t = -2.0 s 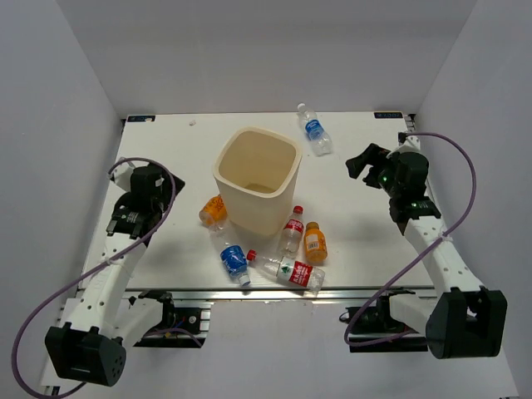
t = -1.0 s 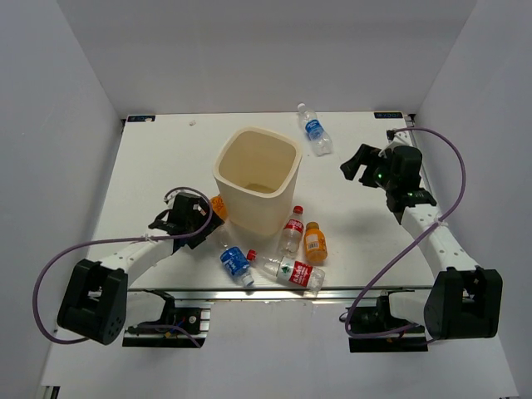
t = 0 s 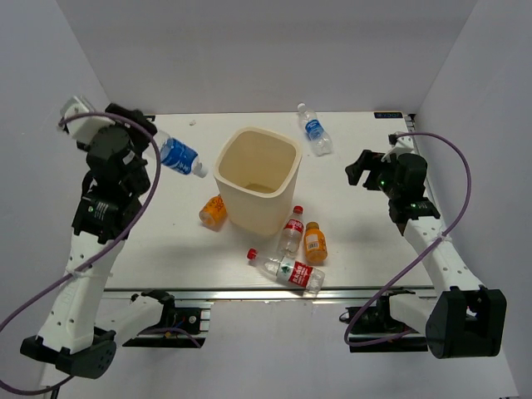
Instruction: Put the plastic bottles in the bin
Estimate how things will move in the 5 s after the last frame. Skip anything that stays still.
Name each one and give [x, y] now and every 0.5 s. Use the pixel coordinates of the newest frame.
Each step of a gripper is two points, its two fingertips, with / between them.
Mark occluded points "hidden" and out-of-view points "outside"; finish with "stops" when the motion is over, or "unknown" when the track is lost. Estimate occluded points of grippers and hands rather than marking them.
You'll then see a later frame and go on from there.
clear bottle with blue label: [173, 153] [230, 130] [243, 166] [263, 190] [263, 190] [263, 190] [263, 190] [263, 190] hidden hidden hidden
large red-capped clear bottle: [288, 269] [288, 269] [288, 269] [289, 271] [287, 275] [276, 265] [254, 159] [263, 131] [255, 183] [252, 190] [252, 190]
robot's left gripper: [122, 128]/[140, 110] [206, 81]/[228, 80] [215, 112]/[244, 115] [173, 129]/[203, 119] [161, 161]/[185, 147] [159, 168]/[183, 153] [149, 177]/[170, 160] [158, 181]/[178, 166] [181, 186]/[201, 176] [200, 195]/[217, 188] [206, 216]/[223, 209]
robot's right gripper: [347, 168]/[371, 169] [327, 183]/[349, 171] [282, 239]/[296, 216] [285, 280]/[295, 255] [281, 286]/[291, 262] [268, 277]/[271, 263] [242, 162]/[252, 146] [254, 134]/[266, 125] [257, 140]/[278, 124] [273, 142]/[295, 126] [286, 141]/[309, 128]

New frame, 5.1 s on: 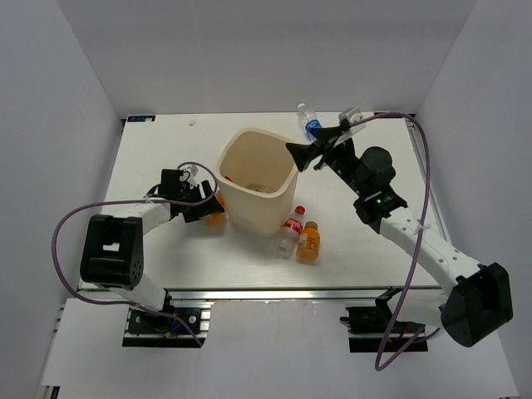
orange juice bottle: [215, 209] [201, 190] [201, 108] [250, 135] [249, 170] [247, 181] stops
orange juice bottle: [308, 243] [308, 243] [308, 243] [308, 243] [308, 243] [315, 236] [323, 204] [291, 128] [265, 189] stops
robot's left gripper: [206, 216]/[222, 210] [193, 201]/[210, 195] [200, 102]/[221, 103] [241, 142]/[264, 148] [226, 122]/[253, 126] [169, 148]/[192, 137] [159, 168]/[179, 154] [161, 172]/[182, 158] [162, 173]/[183, 159] [163, 177]/[184, 164] [165, 179]/[185, 166]
robot's right gripper: [287, 142]/[310, 129] [305, 147]/[330, 137] [322, 168]/[348, 168] [309, 203]/[331, 201] [301, 225]/[322, 223] [303, 238]/[321, 239] [318, 203]/[336, 204] [267, 128]/[284, 119] [271, 131]/[298, 121] [312, 198]/[338, 202] [293, 223]/[315, 227]

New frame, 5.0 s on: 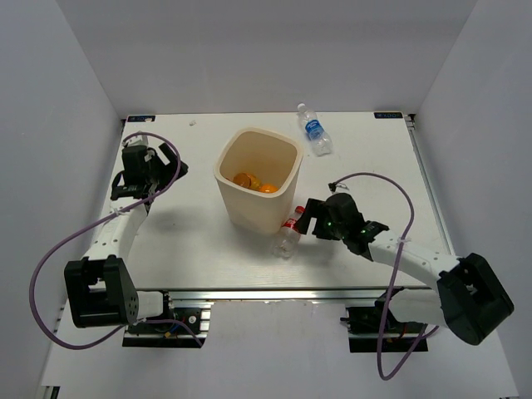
small red-capped cola bottle: [289, 232] [294, 232] [300, 214] [311, 122] [261, 151] [263, 169] stops
clear bottle with blue label: [314, 131] [314, 131] [314, 131] [314, 131] [314, 131] [314, 131] [314, 131] [314, 130] [311, 123] [283, 98] [263, 119]
robot's left gripper: [165, 179]/[185, 166] [164, 179]/[185, 166] [163, 179]/[184, 166] [164, 181]/[185, 168] [163, 182]/[184, 169] [162, 182]/[183, 169] [161, 184]/[182, 171] [159, 188]/[180, 175] [158, 190]/[180, 176] [157, 183]/[179, 170] [158, 182]/[180, 169]
robot's right gripper: [296, 224]/[318, 228] [285, 225]/[302, 230] [294, 217]/[309, 222] [304, 126]/[323, 124] [249, 155]/[267, 144] [265, 126]/[289, 113] [310, 105]/[331, 101] [308, 132]/[327, 126] [314, 123]/[325, 119] [300, 72]/[312, 65] [259, 133]/[267, 126]

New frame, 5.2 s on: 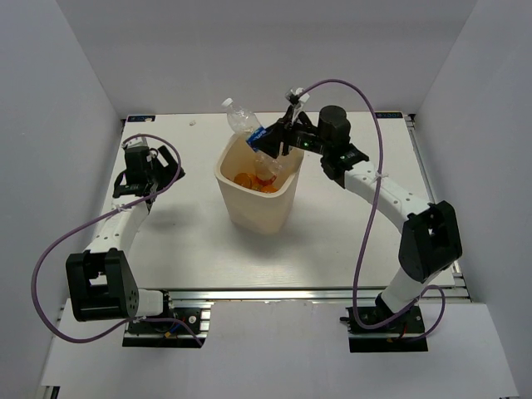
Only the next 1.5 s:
clear bottle with blue label: [255, 136] [256, 164] stops
robot's right gripper: [251, 142]/[259, 133] [250, 149]/[264, 133] [314, 121]/[338, 117] [341, 164]/[366, 170]

